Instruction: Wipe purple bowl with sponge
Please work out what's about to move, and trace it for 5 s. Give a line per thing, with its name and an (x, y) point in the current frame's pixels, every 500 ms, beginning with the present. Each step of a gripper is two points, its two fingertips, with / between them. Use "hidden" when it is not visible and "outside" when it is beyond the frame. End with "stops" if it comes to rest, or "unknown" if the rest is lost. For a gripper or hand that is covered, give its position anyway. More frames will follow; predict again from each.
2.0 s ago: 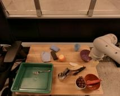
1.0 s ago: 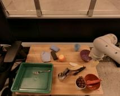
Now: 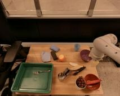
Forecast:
robot's right gripper: (92, 68)/(89, 57) (87, 64)/(84, 54) (72, 59)/(71, 48) (68, 57)/(68, 47) (66, 57)/(65, 47) (62, 55)/(62, 46) (60, 54)/(61, 45) (60, 54)/(61, 45) (59, 53)/(60, 45) (56, 53)/(57, 44) (55, 52)/(57, 45)

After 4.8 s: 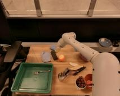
blue sponge: (55, 48) (55, 48) (55, 48) (55, 48) (55, 48) (54, 48) (54, 48) (55, 47) (59, 46) (64, 46) (67, 47)
robot's right gripper: (56, 52)/(57, 44) (56, 53)/(58, 45) (56, 53)/(58, 46) (56, 53)/(57, 46) (56, 53)/(58, 45) (57, 53)/(59, 46) (57, 51)/(57, 49) (57, 49)/(58, 48) (60, 47)/(60, 47) (68, 49)/(68, 48) (71, 50)/(71, 49)

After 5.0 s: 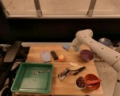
blue sponge: (67, 47) (67, 47) (78, 50) (89, 52) (93, 53) (92, 53) (91, 54) (89, 54) (87, 55) (88, 57) (89, 56)
robot's right gripper: (71, 50)/(71, 49) (71, 50)/(71, 49) (80, 52)/(81, 52) (93, 56)/(94, 55) (97, 57)/(97, 56) (96, 57)/(97, 56) (94, 57)/(95, 56) (92, 57)/(92, 57) (90, 58)/(90, 57) (91, 60)/(91, 60) (94, 59)/(94, 58)

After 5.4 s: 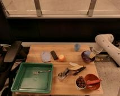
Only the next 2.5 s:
blue sponge: (88, 54) (87, 55) (90, 57) (88, 55) (88, 55) (89, 58)
robot's right gripper: (92, 57)/(92, 56) (91, 58)/(91, 58) (94, 60)/(94, 59) (94, 57)/(94, 57) (91, 58)/(91, 57) (92, 61)/(93, 61)

